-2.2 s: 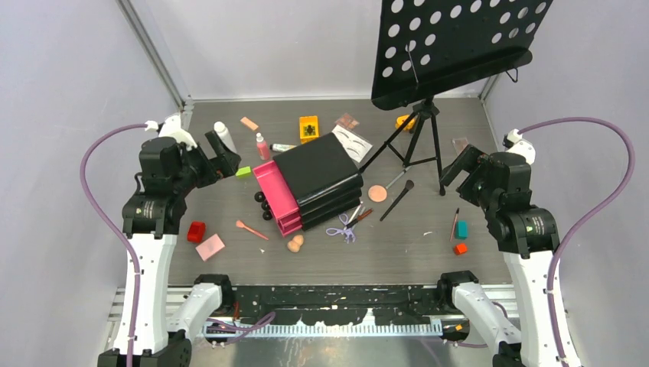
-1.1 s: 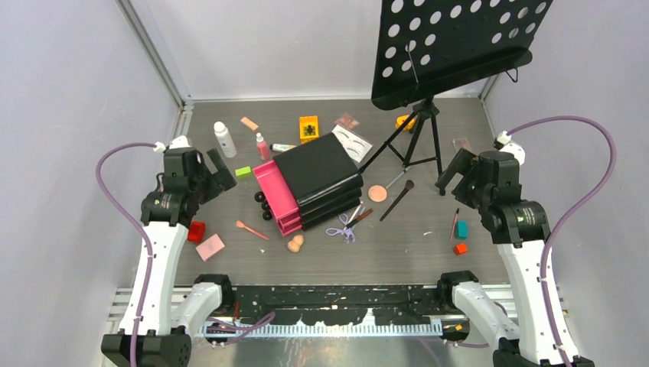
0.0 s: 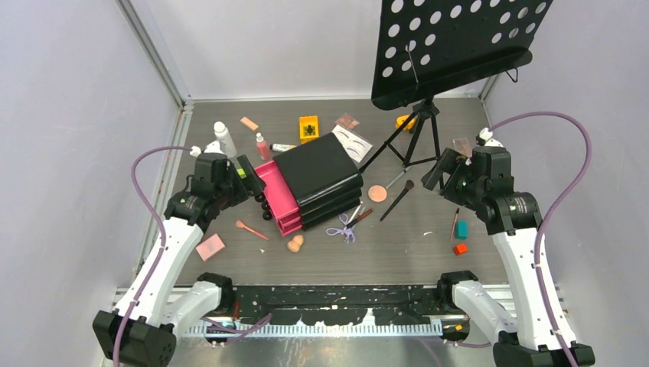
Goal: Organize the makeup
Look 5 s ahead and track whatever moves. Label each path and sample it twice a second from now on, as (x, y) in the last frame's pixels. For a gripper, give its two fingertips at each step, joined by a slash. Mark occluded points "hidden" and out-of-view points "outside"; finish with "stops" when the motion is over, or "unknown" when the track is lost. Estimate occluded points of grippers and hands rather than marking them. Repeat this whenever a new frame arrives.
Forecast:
pink top drawer: (294, 177) (294, 177) (292, 179) (285, 183) (284, 183) (283, 184) (281, 186) (276, 189) (273, 191) (267, 194) (264, 196)
robot's left gripper: (239, 195)/(263, 183) (246, 193)/(267, 184) (244, 194)/(261, 187) (239, 192)/(249, 188) (234, 195)/(253, 187) (244, 196)/(256, 191) (245, 194)/(248, 193) (240, 196)/(241, 195) (236, 198)/(237, 197) (230, 201)/(231, 200) (227, 202)/(228, 202)
robot's right gripper: (425, 179)/(452, 192) (397, 183)/(423, 191) (398, 183)/(424, 192) (396, 184)/(422, 194) (396, 185)/(422, 194) stops

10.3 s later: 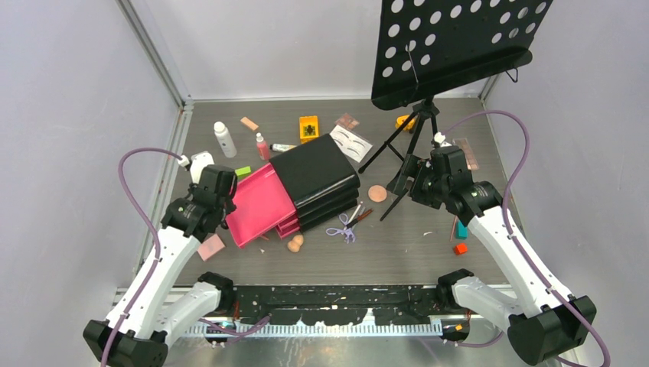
white bottle: (225, 140) (225, 140) (225, 140) (225, 140) (225, 140) (223, 141) (221, 142) (217, 143) (227, 165) (246, 191) hidden
robot's left gripper: (214, 205)/(223, 201) (210, 205)/(228, 198) (188, 155)/(215, 141) (197, 140)/(224, 127) (206, 141)/(229, 132) (212, 142)/(227, 136) (214, 142)/(224, 138) (204, 140)/(215, 134) (220, 168)/(232, 161) (243, 186)/(257, 188) (241, 178)/(253, 185)

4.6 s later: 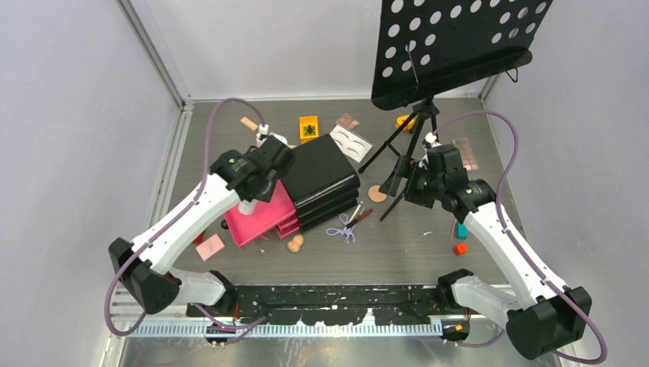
robot's left gripper: (245, 187)/(259, 191) (241, 178)/(253, 185) (243, 185)/(253, 193) (244, 184)/(254, 192) (241, 183)/(253, 193) (238, 183)/(254, 194) (202, 189)/(232, 180) (215, 226)/(233, 212) (227, 234)/(236, 226) (233, 232)/(235, 230) (228, 225)/(229, 224)

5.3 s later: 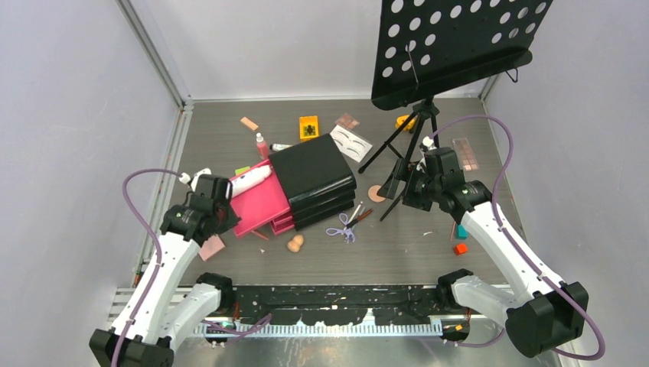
pink top drawer: (257, 197) (267, 189) (277, 183) (274, 187) (266, 194) (261, 198) stops
black drawer organizer: (311, 182) (316, 182) (326, 181) (325, 183) (320, 186) stops
white bottle: (247, 181) (258, 173) (269, 166) (266, 169) (259, 176) (254, 182) (250, 187) stops
robot's left gripper: (232, 221)/(233, 221) (240, 204)/(241, 204) (249, 198)/(250, 198) (251, 195)/(252, 195) (238, 208)/(238, 207) (228, 222)/(229, 221) (215, 226)/(230, 218) (230, 179)/(257, 183) (244, 165)/(266, 181) (248, 177)/(262, 191) (250, 180)/(259, 190)
robot's right gripper: (379, 193)/(402, 201) (379, 194)/(402, 202) (379, 194)/(402, 202) (380, 186)/(404, 195) (375, 180)/(399, 188) stops

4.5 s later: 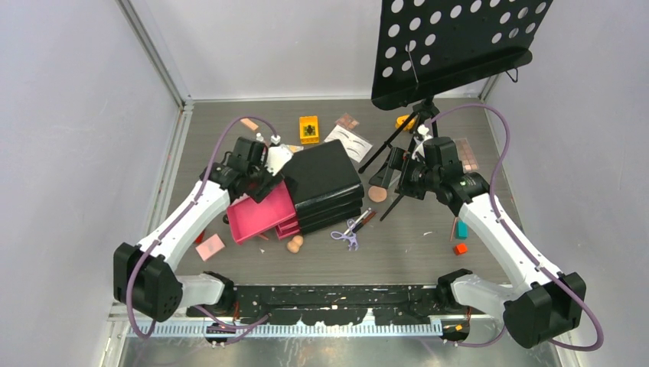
white bottle: (250, 187) (248, 190) (245, 183) (242, 172) (227, 151) (220, 146) stops
robot's left gripper: (249, 177)/(262, 191) (250, 180)/(259, 190) (249, 176)/(259, 186) (246, 170)/(259, 177) (220, 134)/(234, 135) (213, 139)/(225, 138) (212, 143)/(224, 141) (209, 147)/(227, 143) (196, 142)/(225, 137) (231, 101)/(261, 102) (253, 140)/(277, 142)

